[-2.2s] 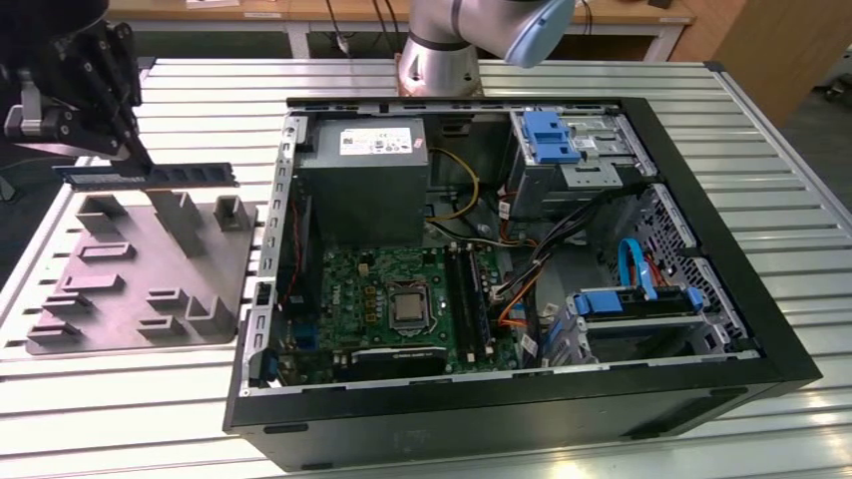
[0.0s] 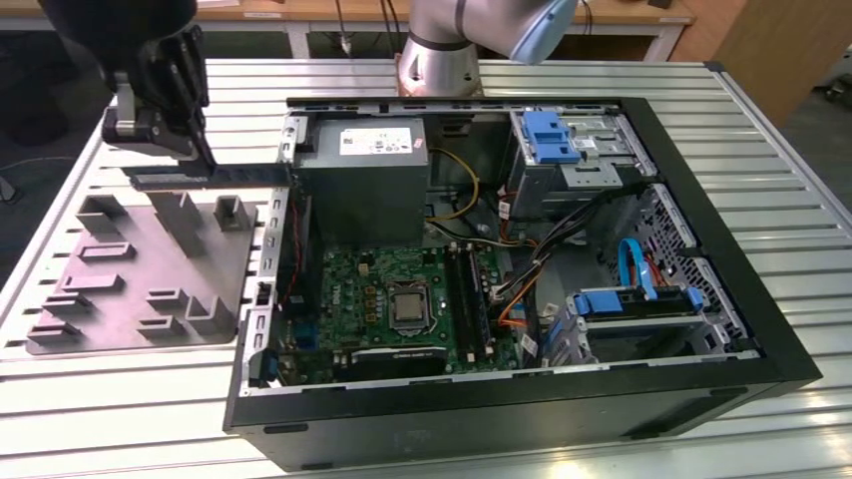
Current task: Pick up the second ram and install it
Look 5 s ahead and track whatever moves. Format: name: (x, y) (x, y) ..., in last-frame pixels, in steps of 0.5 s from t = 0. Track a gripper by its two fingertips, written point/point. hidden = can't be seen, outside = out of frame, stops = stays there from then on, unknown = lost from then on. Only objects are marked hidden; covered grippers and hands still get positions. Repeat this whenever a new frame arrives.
blue RAM stick: (209, 177) (227, 177) (244, 177) (262, 177) (280, 177) (300, 177) (319, 177) (338, 177) (357, 177) (375, 178) (393, 178)
gripper: (205, 189)/(204, 191) (220, 189)/(220, 190) (238, 188)/(237, 190) (256, 188)/(256, 189) (275, 187)/(275, 189) (295, 187)/(294, 188) (314, 186)/(314, 188) (334, 186)/(333, 187) (352, 185)/(352, 187) (371, 185)/(371, 186) (390, 184)/(390, 186)

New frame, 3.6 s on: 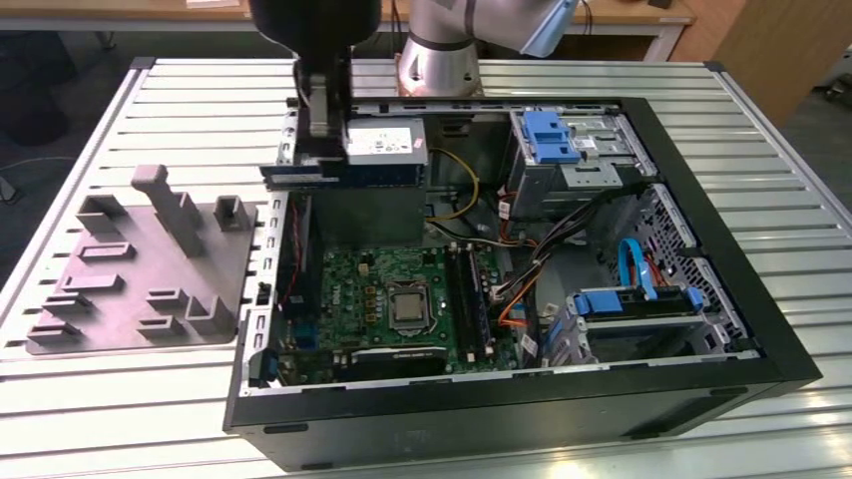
blue RAM stick: (342, 177) (360, 177) (378, 178) (396, 178) (411, 179) (420, 180) (429, 182) (438, 184) (437, 189) (437, 195) (437, 201)
gripper: (337, 185)/(337, 187) (357, 185)/(357, 187) (375, 184)/(375, 186) (394, 184)/(394, 186) (412, 183)/(412, 185) (429, 183)/(430, 184) (433, 183)/(433, 185) (433, 188)/(433, 190) (434, 195)/(434, 197) (434, 201)/(434, 203) (434, 208)/(434, 210)

